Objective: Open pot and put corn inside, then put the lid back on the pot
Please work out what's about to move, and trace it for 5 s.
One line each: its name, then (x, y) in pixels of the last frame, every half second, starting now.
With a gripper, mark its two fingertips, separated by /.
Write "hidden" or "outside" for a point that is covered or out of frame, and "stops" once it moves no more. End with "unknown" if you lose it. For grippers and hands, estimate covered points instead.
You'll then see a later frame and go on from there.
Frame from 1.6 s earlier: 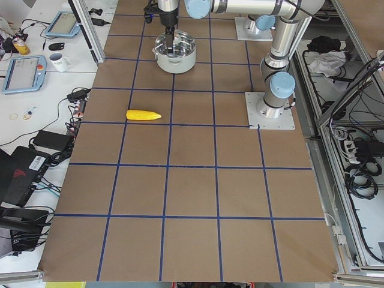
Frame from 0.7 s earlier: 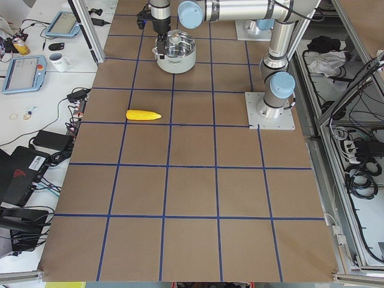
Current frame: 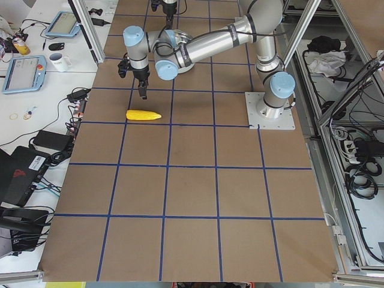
yellow corn cob: (143, 115) (143, 115) (143, 115) (142, 112) (142, 107) (148, 75) (157, 52) (173, 42) (175, 45) (176, 49) (176, 52)
glass pot lid: (175, 44) (175, 44) (175, 42) (174, 36) (174, 30) hidden hidden hidden hidden hidden hidden
robot's left gripper: (146, 99)/(147, 87) (142, 112)/(144, 100) (141, 120)/(142, 108) (142, 122)/(143, 114) (140, 115)/(141, 109) (144, 84)/(144, 80) (156, 51)/(156, 47) (172, 46)/(172, 43) (176, 50)/(177, 47) (175, 51)/(175, 43) (171, 45)/(173, 35)
robot's right gripper: (170, 37)/(172, 28) (172, 41)/(173, 33) (173, 43)/(175, 36) (174, 42)/(175, 37) (173, 28)/(174, 23) outside outside outside stops

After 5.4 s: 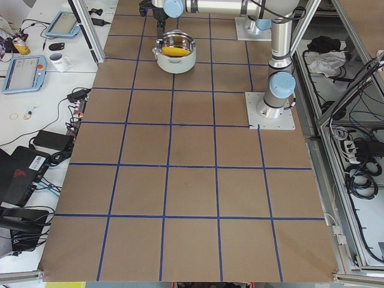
robot's left gripper: (162, 44)/(164, 34) (161, 43)/(162, 32) (164, 42)/(164, 32) (167, 47)/(168, 37) (167, 49)/(167, 39) (168, 49)/(168, 39) stops
robot's right gripper: outside (171, 24)/(172, 20) (171, 36)/(172, 31) (172, 39)/(173, 34) stops

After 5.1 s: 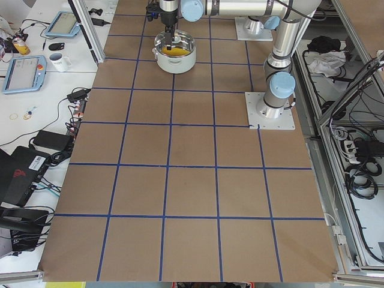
robot's right gripper: (174, 42)/(174, 37) (174, 43)/(174, 35) (174, 43)/(175, 36) (175, 42)/(175, 37) (175, 42)/(176, 38) (173, 39)/(173, 34) (172, 20)/(173, 11) outside outside stops

